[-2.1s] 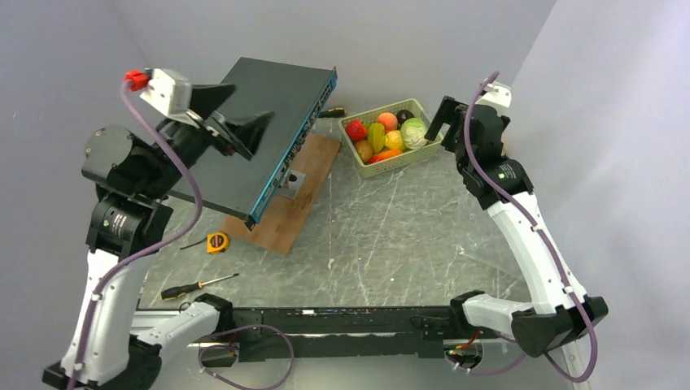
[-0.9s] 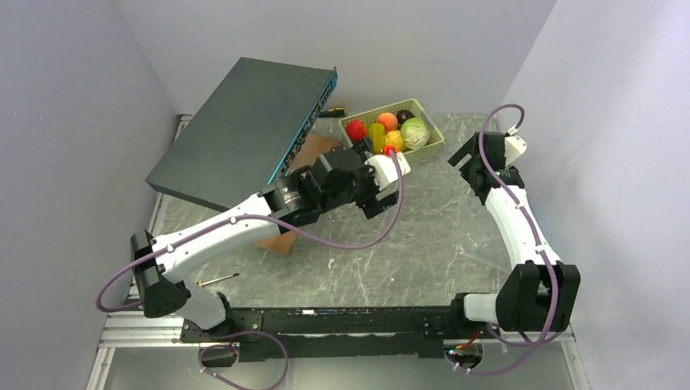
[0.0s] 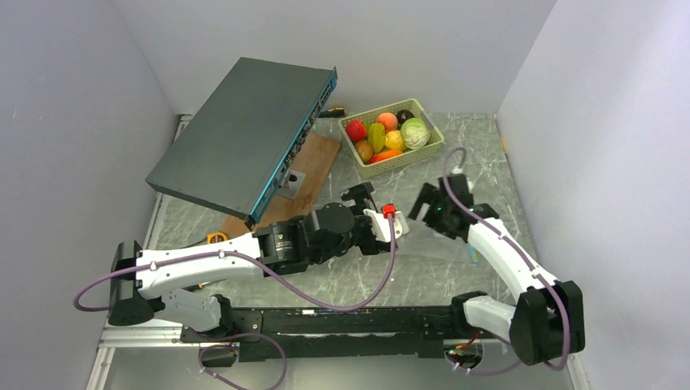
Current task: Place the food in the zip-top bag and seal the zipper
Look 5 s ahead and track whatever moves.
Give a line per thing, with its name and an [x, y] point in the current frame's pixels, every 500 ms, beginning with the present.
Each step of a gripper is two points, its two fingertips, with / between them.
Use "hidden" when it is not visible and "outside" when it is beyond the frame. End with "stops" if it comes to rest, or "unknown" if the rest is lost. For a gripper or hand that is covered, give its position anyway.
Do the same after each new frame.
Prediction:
clear zip-top bag with blue zipper: [437, 234] [411, 233] [410, 232] [406, 225] [399, 214] [361, 213] [334, 245] [341, 245] [345, 241] [342, 245] [342, 251]
robot's left gripper: [373, 191]/[388, 226] [371, 191]/[385, 225] [371, 191]/[385, 226] [371, 192]/[385, 226] [377, 173]/[399, 209] [336, 156]/[366, 166] [349, 182]/[370, 184] [334, 188]/[357, 186] [331, 190]/[350, 174] [321, 205]/[335, 193] [322, 211]/[332, 202]
robot's right gripper: [412, 215]/[438, 229] [432, 207]/[457, 227] [442, 235]/[455, 262] [435, 233]/[438, 243] [441, 201]/[441, 201] [390, 192]/[390, 192] [362, 225]/[363, 225] [371, 219]/[371, 219] [367, 223]/[367, 223] stops

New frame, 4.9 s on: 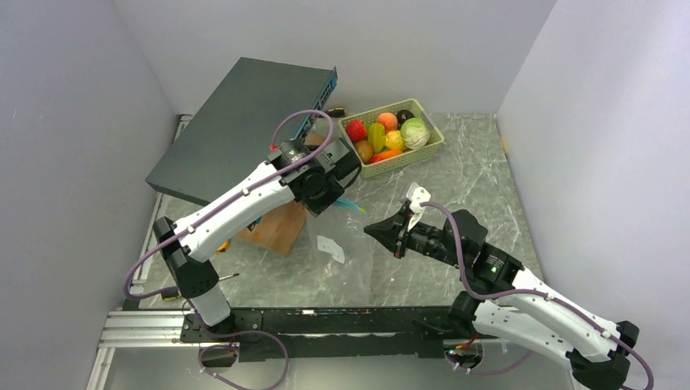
clear zip-top bag with blue zipper: [341, 250] [348, 260] [349, 247] [350, 218] [347, 222] [347, 227] [342, 227] [334, 221] [337, 205] [350, 209] [333, 216]
robot's left gripper: [322, 209]/[333, 200] [332, 205]/[332, 205] [319, 201]/[342, 185] [308, 186]/[328, 164] [320, 183]/[335, 168] [325, 186]/[337, 174] [330, 196]/[334, 192] [328, 185]/[328, 185] [343, 185]/[343, 185] [341, 193]/[341, 193] [342, 201]/[342, 201]
robot's right gripper: [365, 228]/[365, 228] [362, 233]/[362, 233] [366, 226]/[367, 226] [361, 202]/[361, 202] [357, 206]/[357, 206] [356, 210]/[356, 209] [349, 220]/[349, 219] [346, 230]/[353, 215] [361, 223]/[388, 204] [371, 188]/[396, 190] [366, 181]/[385, 184]

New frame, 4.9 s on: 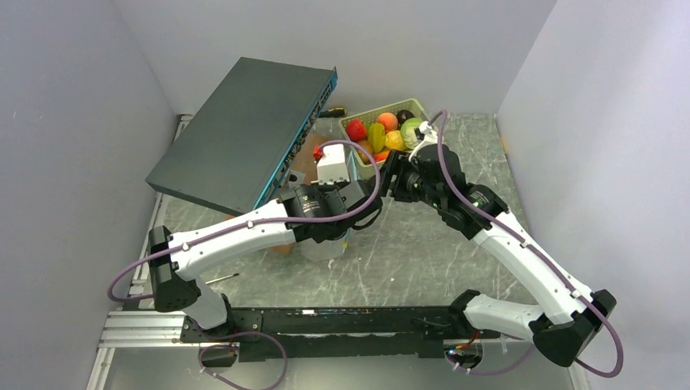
clear zip-top bag with blue zipper: [333, 215] [332, 223] [327, 228] [327, 228] [327, 231] [327, 237] [322, 236] [320, 235] [320, 234] [320, 229] [320, 227]
robot's left gripper: [341, 199]/[341, 199] [343, 202]/[343, 202] [327, 205]/[335, 204] [325, 202]/[340, 201] [330, 203]/[330, 203] [318, 206]/[318, 206] [324, 211]/[324, 211] [323, 209]/[323, 209] [324, 208]/[324, 208] [330, 200]/[330, 200] [331, 201]/[331, 201]
robot's right gripper: [368, 182]/[388, 185] [351, 197]/[365, 197] [359, 208]/[360, 208] [354, 208]/[354, 208] [354, 208]/[355, 208] [377, 214]/[377, 214] [360, 208]/[372, 205] [369, 169]/[402, 170] [397, 120]/[427, 126] [401, 131]/[429, 126] [404, 134]/[426, 131]

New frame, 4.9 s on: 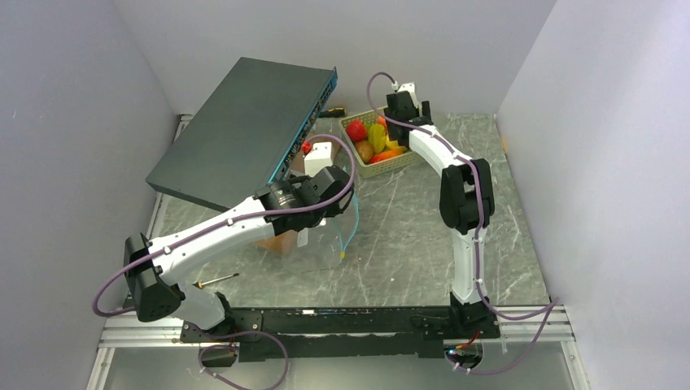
pale green cabbage: hidden hidden hidden [361, 175] [354, 197] [346, 215] [337, 231] [316, 238] [301, 242] stops
robot's right gripper: [403, 134]/[427, 130] [407, 132]/[422, 130] [372, 128]/[387, 130] [367, 174]/[379, 173] [348, 202]/[358, 199] [345, 213]/[356, 210] [338, 209]/[361, 202] [348, 194]/[373, 189] [376, 145]/[398, 153] [356, 126]/[378, 138] [348, 127]/[368, 139]

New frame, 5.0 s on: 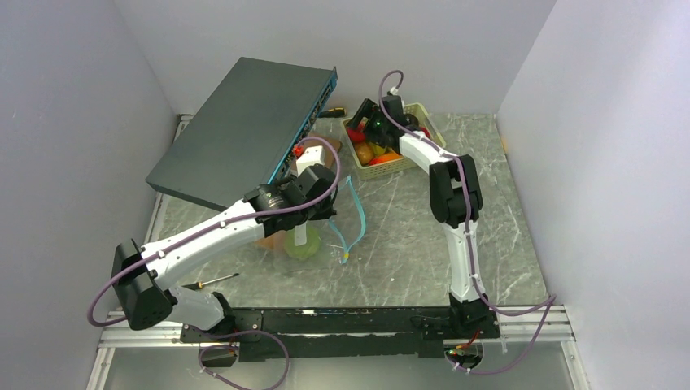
red bell pepper: [358, 133] [358, 133] [370, 121] [355, 172] [346, 197] [338, 206] [332, 220] [327, 233] stops
robot's left gripper: [331, 206]/[331, 206] [330, 206]/[330, 206] [327, 206]/[327, 206] [322, 207]/[322, 207] [322, 208]/[322, 208] [325, 209]/[325, 209] [324, 209]/[324, 209] [322, 209]/[322, 209] stops
robot's right gripper: [348, 126]/[367, 138] [352, 131]/[363, 138] [364, 123]/[379, 128] [351, 178]/[368, 174] [344, 207]/[359, 198] [331, 214]/[351, 204] [327, 208]/[352, 198] [349, 168]/[373, 165] [366, 126]/[391, 129] [362, 129]/[385, 128] [369, 139]/[390, 137]

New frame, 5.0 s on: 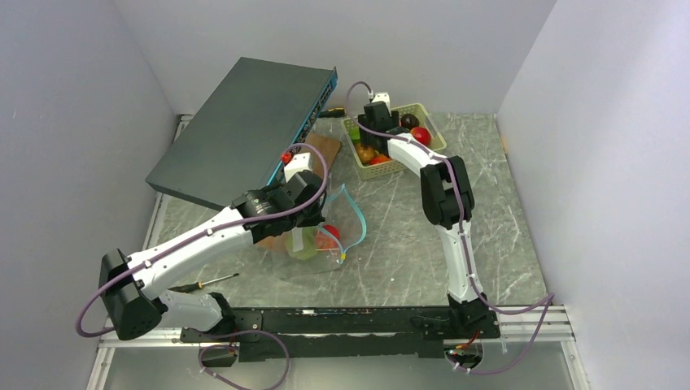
pale green cabbage: [302, 242] [302, 242] [302, 242] [302, 242] [302, 242] [303, 242] [312, 244] [322, 243] stops
red bell pepper: [329, 237] [329, 237] [329, 237] [327, 238] [327, 238] [327, 239] [333, 241] [336, 249] [324, 268] [320, 270] [319, 270]
yellow star fruit: [377, 142] [377, 142] [384, 137] [378, 146] [354, 190] [343, 215] [334, 214] [324, 214] stops
robot's right gripper: [370, 139]/[391, 137] [371, 139]/[387, 138] [373, 128]/[390, 127] [372, 132]/[386, 134] [350, 179]/[357, 174] [333, 211]/[342, 205] [326, 206]/[338, 196] [323, 204]/[344, 190] [329, 178]/[352, 166] [368, 127]/[396, 127] [366, 117]/[390, 119]

